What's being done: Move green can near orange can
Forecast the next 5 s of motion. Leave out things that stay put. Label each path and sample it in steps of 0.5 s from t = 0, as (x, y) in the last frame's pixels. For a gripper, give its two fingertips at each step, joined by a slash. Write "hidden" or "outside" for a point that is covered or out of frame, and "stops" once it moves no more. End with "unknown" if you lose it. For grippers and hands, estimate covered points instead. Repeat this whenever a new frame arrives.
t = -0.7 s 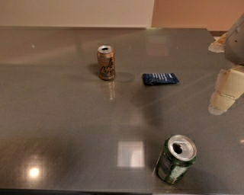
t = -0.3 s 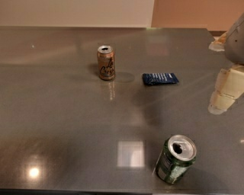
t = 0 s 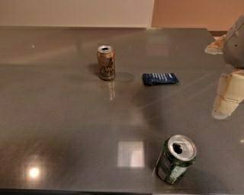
green soda can: (176, 159) (176, 159) (176, 159) (176, 159) (176, 159) (173, 156) (171, 153) (169, 146) (163, 127) (156, 108) (153, 101)
robot gripper: (206, 51)/(217, 116) (198, 69)/(230, 139) (189, 86)/(235, 158) (179, 103)/(235, 177) (170, 120)/(235, 193) (164, 124)/(213, 184) (159, 128)/(191, 173) (154, 126)/(175, 160) (150, 108)/(166, 138) (144, 88)/(156, 117) (143, 80)/(152, 110)

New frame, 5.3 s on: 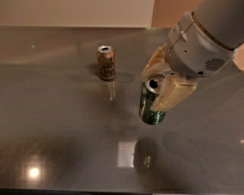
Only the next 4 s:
green soda can: (154, 99) (148, 82) (139, 68) (130, 64) (127, 59) (130, 59) (130, 62) (130, 64) (130, 66)
robot gripper: (143, 78)/(152, 109) (137, 62)/(146, 89) (128, 48)/(136, 73) (121, 45)/(127, 67) (119, 41)/(124, 62) (122, 42)/(126, 62) (122, 45)/(126, 64) (122, 49)/(127, 66) (123, 51)/(127, 67)

